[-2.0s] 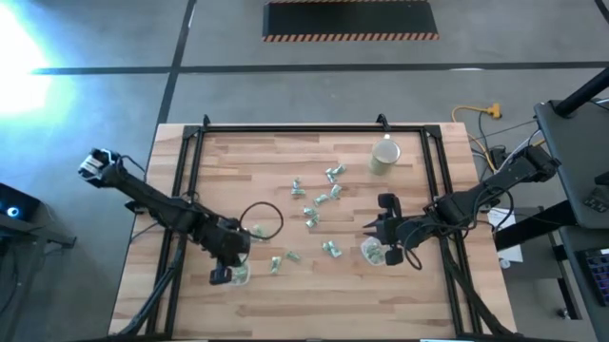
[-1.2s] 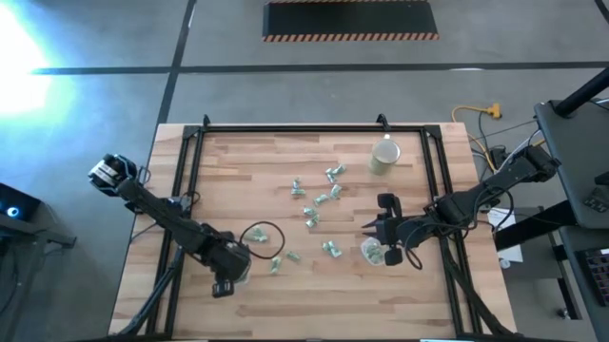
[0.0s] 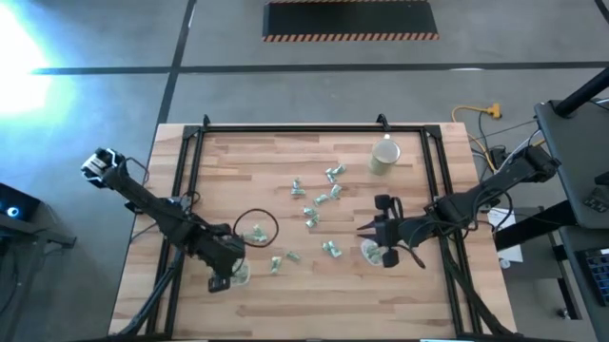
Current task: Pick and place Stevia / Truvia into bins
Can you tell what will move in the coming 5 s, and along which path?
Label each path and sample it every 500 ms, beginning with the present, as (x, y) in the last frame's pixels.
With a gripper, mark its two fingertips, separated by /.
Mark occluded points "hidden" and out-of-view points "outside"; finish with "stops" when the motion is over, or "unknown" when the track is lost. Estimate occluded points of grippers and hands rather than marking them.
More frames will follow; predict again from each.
green and white sweetener packet: (335, 192) (335, 192) (335, 192) (335, 192) hidden hidden (335, 192) (335, 192) (341, 194) (348, 197) (356, 199)
robot's left gripper: (235, 262)/(235, 274) (254, 222)/(255, 235) (256, 216)/(258, 228) stops
robot's right gripper: (358, 234)/(357, 230) (350, 213)/(350, 210) (347, 196)/(347, 191) (339, 199)/(338, 190) (337, 199)/(335, 189) (337, 198)/(334, 188) (338, 198)/(335, 189) (338, 196)/(336, 190) (341, 193)/(340, 192) (347, 192)/(347, 190) (360, 202)/(360, 200)

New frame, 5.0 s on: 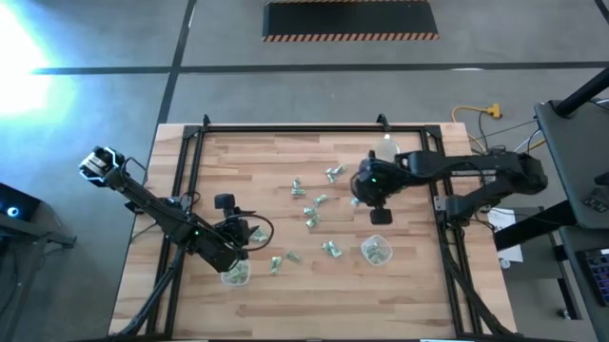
green and white sweetener packet: (356, 199) (367, 226) (373, 245) (373, 250) stops
robot's left gripper: (255, 212)/(259, 224) (256, 212)/(259, 224) (256, 213)/(260, 225) (256, 212)/(260, 225) (256, 212)/(260, 224) (259, 216)/(262, 229) (262, 220)/(263, 232) (284, 235)/(281, 247) (291, 243)/(288, 255) (293, 247)/(290, 258) (292, 251)/(291, 255)
robot's right gripper: (360, 202)/(360, 200) (379, 225)/(379, 223) (379, 247)/(379, 245) (379, 250)/(378, 248) (381, 252)/(381, 246) (372, 249)/(370, 241) (362, 235)/(361, 228) stops

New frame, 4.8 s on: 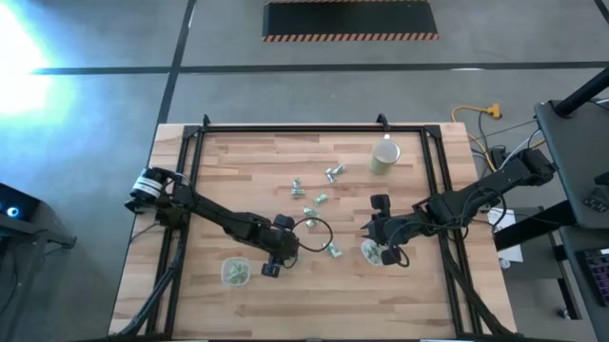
green sweetener packet: (293, 256) hidden (273, 245) (261, 254) (249, 263) (239, 270) stops
robot's left gripper: (293, 249)/(291, 256) (293, 249)/(292, 249) (270, 244)/(270, 244) (246, 268)/(246, 269) (234, 271)/(234, 272) (231, 267)/(232, 269) (229, 263)/(230, 270) (245, 228)/(246, 236) (247, 218)/(249, 226) stops
robot's right gripper: (363, 235)/(362, 229) (363, 235)/(362, 230) (363, 234)/(363, 230) (362, 235)/(361, 230) (361, 235)/(360, 231) (361, 235)/(360, 231) (352, 238)/(351, 233) (341, 246)/(340, 240) (341, 257)/(338, 246) (337, 261)/(334, 250) (337, 260)/(334, 249)

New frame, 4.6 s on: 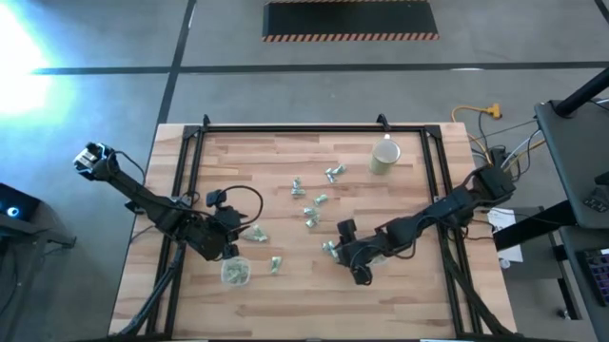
green and white sweetener packet: (334, 249) (333, 249) (333, 248) (332, 248) (333, 244) (343, 244) (355, 246) (368, 248) (373, 252) stops
robot's left gripper: (247, 216)/(249, 224) (247, 216)/(249, 224) (247, 217)/(249, 224) (247, 216)/(249, 224) (247, 216)/(249, 224) (248, 215)/(250, 222) (249, 215)/(251, 223) (250, 216)/(252, 223) (250, 216)/(252, 223) (251, 224)/(251, 231) (253, 228)/(253, 235)
robot's right gripper: (337, 261)/(334, 250) (336, 258)/(334, 247) (337, 255)/(335, 247) (335, 249)/(335, 249) (335, 245)/(335, 245) (349, 240)/(349, 240) (375, 248)/(375, 248) (377, 252)/(377, 252) (372, 247)/(372, 247) (360, 243)/(360, 243) (359, 243)/(359, 243)

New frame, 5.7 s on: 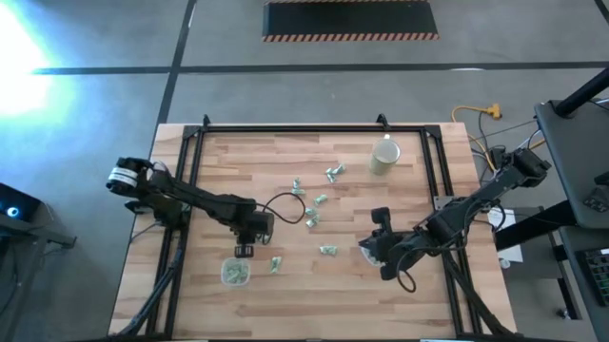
green sweetener packet: (258, 232) (256, 232) (250, 233) (244, 253) (243, 267) (241, 271) stops
robot's left gripper: (253, 232)/(253, 237) (253, 233)/(253, 233) (248, 237)/(248, 237) (241, 257)/(241, 257) (241, 266)/(241, 266) (240, 264)/(240, 269) (239, 244)/(239, 251) (250, 204)/(252, 211) (249, 197)/(252, 204) stops
robot's right gripper: (360, 243)/(360, 243) (360, 243)/(360, 243) (360, 243)/(360, 243) (360, 242)/(360, 242) (360, 242)/(360, 242) (359, 243)/(359, 242) (352, 240)/(352, 240) (336, 235)/(336, 233) (327, 246)/(325, 239) (326, 252)/(324, 243) (325, 254)/(323, 245)

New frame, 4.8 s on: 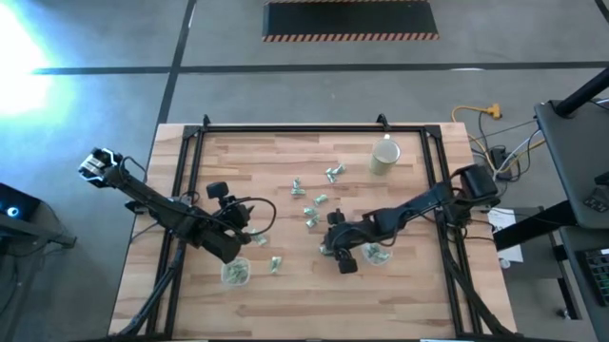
green and white sweetener packet: (328, 250) (328, 250) (328, 250) (331, 247) (348, 247) (369, 249) (370, 248) stops
robot's left gripper: (250, 197)/(253, 204) (250, 197)/(253, 204) (250, 198)/(253, 204) (250, 198)/(253, 204) (250, 198)/(253, 204) (250, 198)/(253, 204) (250, 198)/(253, 204) (250, 198)/(253, 204) (250, 198)/(253, 205) (254, 224)/(254, 231) (264, 231)/(264, 238)
robot's right gripper: (324, 254)/(323, 245) (325, 253)/(323, 245) (323, 251)/(322, 248) (324, 248)/(324, 248) (349, 244)/(349, 244) (368, 255)/(368, 254) (375, 245)/(375, 245) (374, 245)/(374, 245) (375, 251)/(375, 245) (372, 252)/(371, 246) (369, 255)/(367, 251)

